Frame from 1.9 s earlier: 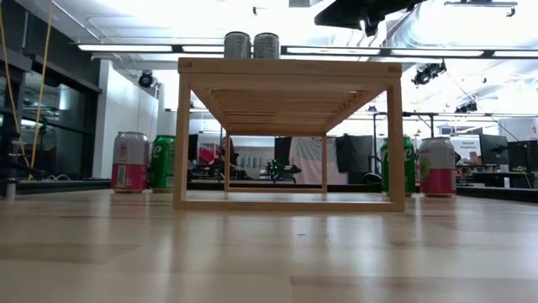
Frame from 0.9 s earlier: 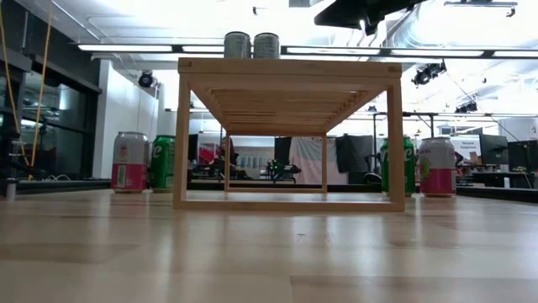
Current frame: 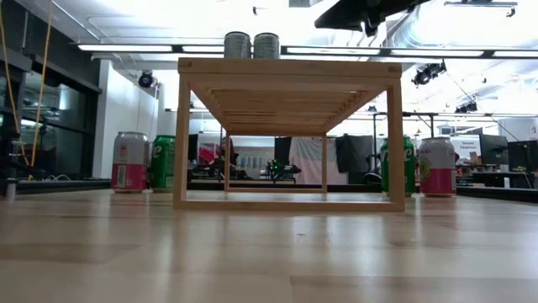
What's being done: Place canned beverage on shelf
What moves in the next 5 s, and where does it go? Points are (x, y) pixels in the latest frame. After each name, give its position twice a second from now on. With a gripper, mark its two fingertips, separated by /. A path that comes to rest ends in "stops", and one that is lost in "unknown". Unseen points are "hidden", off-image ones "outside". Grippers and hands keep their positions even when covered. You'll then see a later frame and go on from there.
robot's right gripper: (314, 24)/(314, 24) (314, 23)/(314, 24) (314, 25)/(314, 25) (314, 25)/(314, 25) (314, 26)/(314, 26) (314, 26)/(314, 26) (314, 26)/(314, 26) (314, 26)/(314, 26) (314, 25)/(314, 25) (314, 24)/(314, 24) outside

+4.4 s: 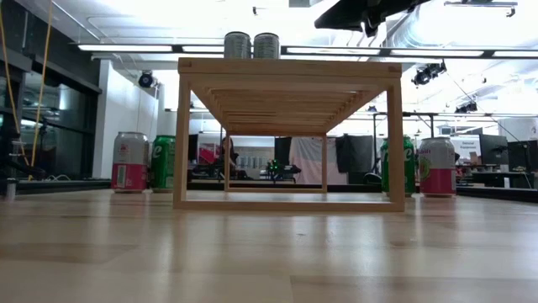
slim silver beverage can: hidden hidden (204, 2) (206, 12) hidden hidden hidden (211, 0) (214, 0) (217, 0) (264, 0)
robot's left gripper: outside outside outside (181, 4)/(174, 5) outside outside outside outside outside outside outside
robot's right gripper: (314, 24)/(314, 24) outside outside outside/(276, 2) outside outside (253, 3)/outside (238, 0)/outside (235, 5)/outside outside (253, 2)/outside

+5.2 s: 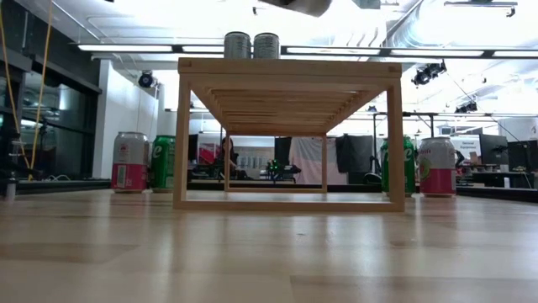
slim silver beverage can: (294, 0) (316, 0) (317, 2) (308, 27) (303, 38) (303, 47) (303, 50) (304, 54) (308, 60) (312, 66) (297, 75)
robot's left gripper: outside outside outside outside outside outside outside (176, 45)/(174, 32) (180, 48)/(180, 35) (181, 33)/(182, 20) (181, 39)/(181, 26)
robot's right gripper: (286, 0)/outside outside outside (302, 20)/(307, 31) (297, 51)/(304, 61) (296, 57)/(302, 66) (296, 57)/(302, 67) (300, 62)/(306, 71) (304, 66)/(311, 75) (305, 76)/(313, 83) (291, 82)/(298, 91)

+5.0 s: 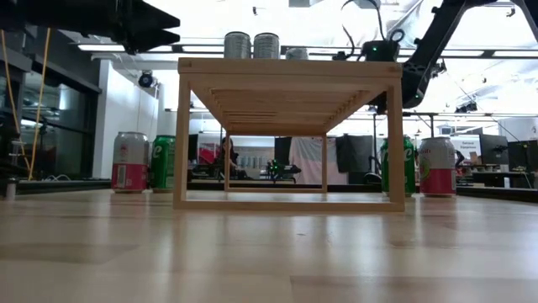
robot's left gripper: (181, 39)/(181, 26) (181, 38)/(181, 25) (181, 38)/(181, 25) (181, 38)/(181, 25) (181, 38)/(181, 25) (181, 38)/(181, 26) (181, 40)/(181, 27) (181, 40)/(181, 28) (181, 41)/(181, 28) (180, 41)/(181, 26) (180, 23)/outside
robot's right gripper: (291, 82)/(298, 91) (288, 91)/(295, 99) (287, 92)/(295, 102) (287, 92)/(295, 103) (286, 92)/(293, 104) (285, 97)/(293, 107) (284, 98)/(294, 110) (289, 101)/(299, 112) (316, 93)/(327, 101) (335, 45)/(338, 62) (333, 4)/(332, 31)

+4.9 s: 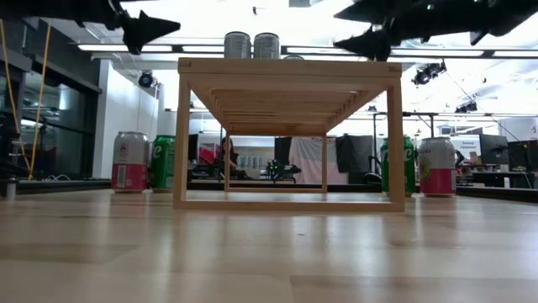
robot's left gripper: (181, 26)/outside (179, 19)/outside (179, 15)/outside (179, 15)/outside (179, 15)/outside (181, 22)/outside (140, 104)/(158, 106) (131, 127)/(150, 131) (133, 128)/(152, 131) (131, 128)/(150, 133) (130, 132)/(149, 135)
robot's right gripper: (332, 19)/(332, 44) outside/(333, 22) outside/(334, 26) stops

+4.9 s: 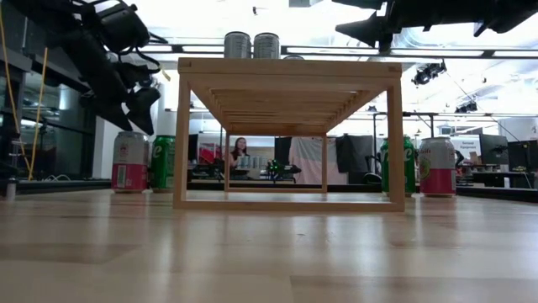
pink and white beverage can: (130, 162) (124, 162) (120, 162) (120, 162) (120, 162) (120, 162) (120, 162) (116, 162) (123, 104) (130, 54) hidden
robot's left gripper: (133, 131)/(151, 134) (122, 131)/(143, 135) (118, 123)/(140, 130) (119, 122)/(139, 131) (117, 120)/(144, 131) (116, 133)/(144, 140) (116, 146)/(145, 149) (114, 150)/(135, 153) (134, 124)/(150, 119) (126, 14)/outside outside

